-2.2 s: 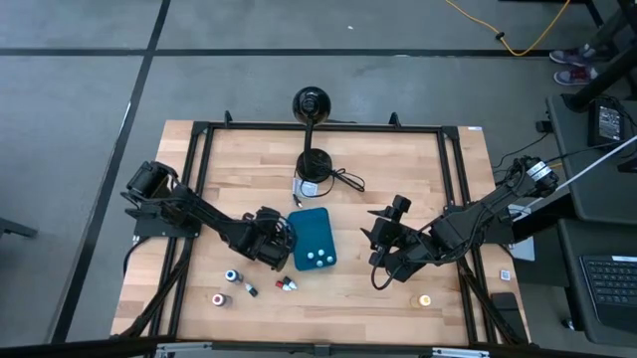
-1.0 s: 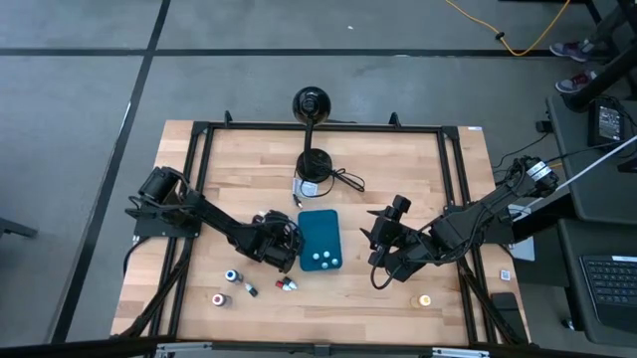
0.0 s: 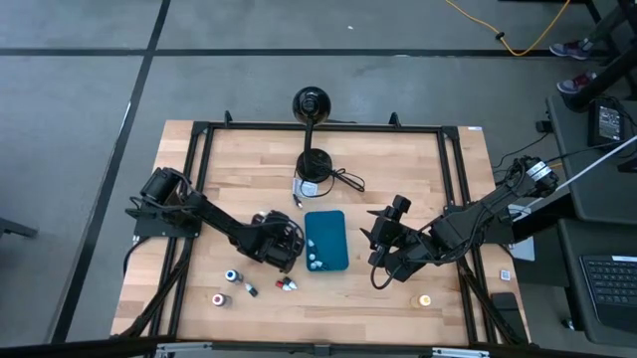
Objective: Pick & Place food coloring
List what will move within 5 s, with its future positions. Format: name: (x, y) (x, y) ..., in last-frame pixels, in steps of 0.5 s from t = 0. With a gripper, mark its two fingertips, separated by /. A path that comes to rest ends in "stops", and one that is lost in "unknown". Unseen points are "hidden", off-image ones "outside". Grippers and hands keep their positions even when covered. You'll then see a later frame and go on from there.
robot's left gripper: (286, 222)/(298, 229) (282, 222)/(293, 232) (278, 219)/(281, 232) (288, 220)/(285, 234) (290, 213)/(285, 226) (289, 217)/(284, 230) stops

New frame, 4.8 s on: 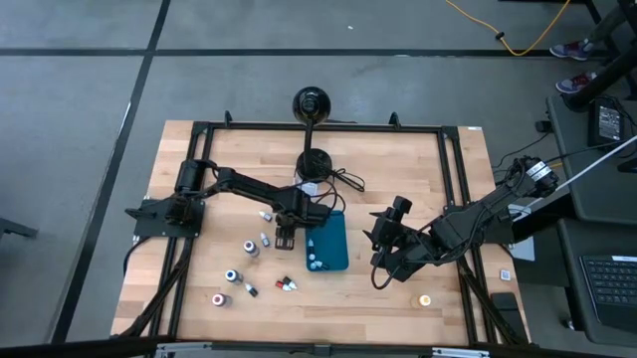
robot's left gripper: (286, 223)/(285, 232) (289, 222)/(289, 234) (293, 221)/(295, 233) (288, 219)/(291, 231) (289, 222)/(291, 232) (286, 229)/(287, 232) (289, 228)/(290, 232) (295, 235)/(296, 239) (315, 240)/(315, 245) (325, 233)/(325, 238) (325, 232)/(325, 238)
robot's right gripper: (364, 230)/(371, 214) (364, 230)/(371, 214) (364, 230)/(371, 214) (364, 230)/(371, 214) (364, 230)/(371, 214) (364, 230)/(371, 214) (359, 233)/(365, 216) (339, 259)/(339, 240) (329, 255)/(329, 235) (325, 248)/(326, 229) (323, 242)/(324, 227)

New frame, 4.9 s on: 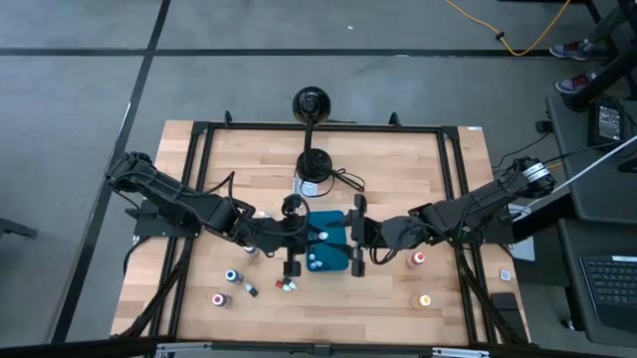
small white-capped dropper bottle: (323, 236) (323, 235) (322, 235) (322, 241) (321, 251) (324, 254) (326, 256) stops
robot's left gripper: (325, 233)/(325, 238) (325, 231)/(325, 236) (325, 229)/(325, 237) (313, 225)/(314, 242) (303, 218)/(306, 236) (302, 223)/(304, 242) (301, 226)/(303, 244) stops
robot's right gripper: (323, 244)/(325, 227) (323, 238)/(324, 232) (323, 237)/(324, 233) (327, 240)/(327, 235) (323, 258)/(323, 254) (326, 264)/(326, 260) (330, 260)/(330, 257) stops

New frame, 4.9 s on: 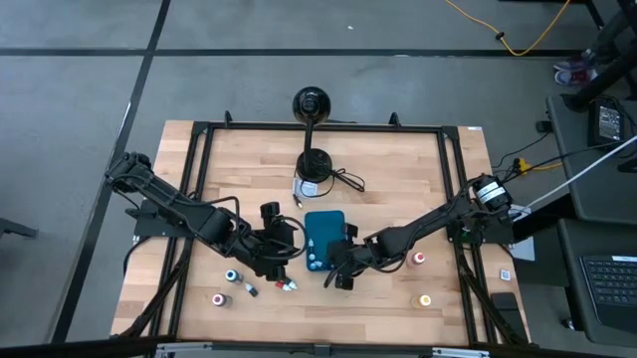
red food coloring bottle: (416, 260) (416, 260) (416, 260) hidden (416, 260) (416, 260) (416, 260) (412, 257) (394, 246) (375, 235) (361, 225)
robot's left gripper: (298, 230)/(300, 248) (294, 233)/(296, 251) (276, 231)/(281, 249) (272, 238)/(277, 256) (272, 241)/(277, 259) stops
robot's right gripper: (328, 261)/(329, 254) (327, 257)/(328, 249) (378, 245)/(380, 238) (404, 254)/(407, 242) (416, 265)/(419, 249) (415, 267)/(419, 252) (416, 265)/(419, 251) (418, 265)/(421, 257) (412, 265)/(414, 257) (384, 249)/(385, 240) (353, 221)/(354, 212)

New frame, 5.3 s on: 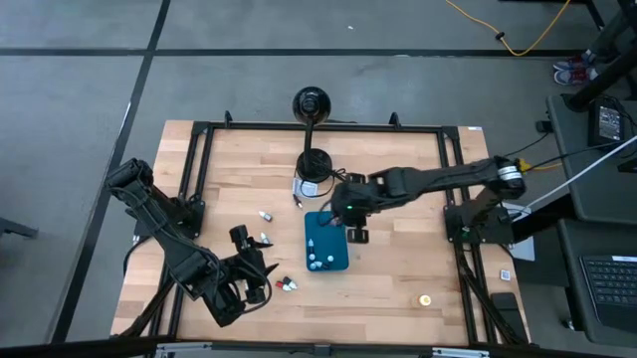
robot's left gripper: (274, 246)/(279, 263) (274, 246)/(279, 263) (274, 246)/(279, 263) (266, 228)/(273, 244) (244, 195)/(253, 211) (234, 182)/(243, 196) (233, 183)/(242, 196) (234, 186)/(243, 199) stops
robot's right gripper: (342, 220)/(342, 211) (335, 223)/(335, 215) (336, 224)/(335, 214) (341, 220)/(341, 208) (375, 231)/(377, 218) (414, 275)/(416, 262) (428, 303)/(430, 290) stops

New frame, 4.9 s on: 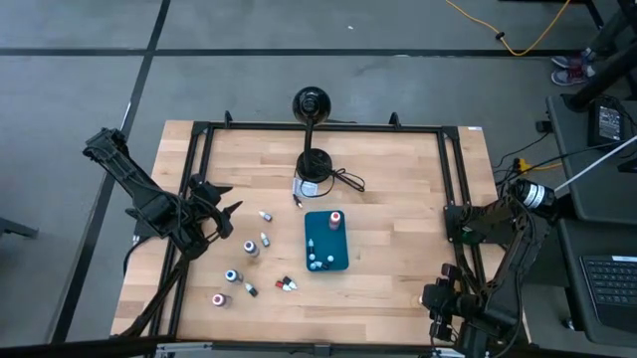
yellow food coloring bottle: (421, 301) (418, 297) (416, 293) (413, 289) (411, 286) (411, 286) (411, 288) (400, 282) (340, 251) hidden hidden
robot's right gripper: (423, 302)/(426, 289) (427, 308)/(429, 294) (423, 302)/(426, 283) (417, 295)/(422, 278) (412, 294)/(417, 277) (411, 293)/(416, 276) (411, 292)/(414, 282) (399, 285)/(401, 276) (346, 254)/(346, 245) (330, 240)/(329, 231) (333, 239)/(332, 231)

